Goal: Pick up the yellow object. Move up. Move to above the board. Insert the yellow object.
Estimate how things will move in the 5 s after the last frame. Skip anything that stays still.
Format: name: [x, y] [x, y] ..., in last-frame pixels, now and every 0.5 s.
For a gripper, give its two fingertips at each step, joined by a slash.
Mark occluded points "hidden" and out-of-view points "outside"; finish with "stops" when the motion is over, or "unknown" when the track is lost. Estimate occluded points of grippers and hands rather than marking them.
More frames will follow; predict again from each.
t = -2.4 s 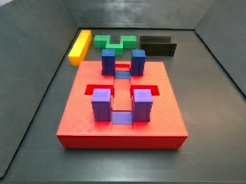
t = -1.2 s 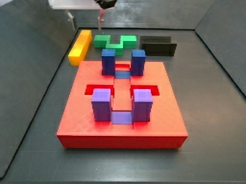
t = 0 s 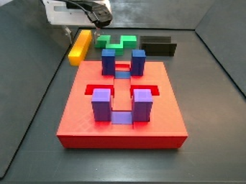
yellow bar: [80, 47] [80, 47] [80, 47] [80, 47] [80, 47] [80, 47] [77, 38] [71, 12] hidden hidden hidden
gripper: [95, 43]/[73, 43] [94, 46]/[72, 45] [94, 47]/[72, 47] [86, 47]/[77, 47] [86, 47]/[76, 47] [88, 46]/[78, 46] [87, 40]/[76, 39] [83, 13]/[71, 12] outside outside outside

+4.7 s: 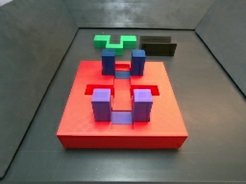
yellow bar: hidden hidden hidden [134, 5] [131, 28] [127, 50] [124, 63] [118, 70] [121, 69] [123, 70] [121, 74]
gripper: outside outside outside outside [145, 20]/[122, 20] [139, 44]/[120, 44] [133, 59]/[115, 58] [129, 65]/[111, 64] [132, 64]/[113, 63] [133, 63]/[115, 62] [130, 69]/[112, 68]

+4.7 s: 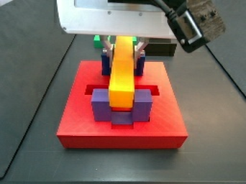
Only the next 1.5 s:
yellow bar: [123, 71] [120, 77] [120, 81] [120, 85]
gripper: [132, 65]/[114, 64] [129, 71]/[110, 71] [128, 74]/[110, 74] [128, 77]/[111, 76]

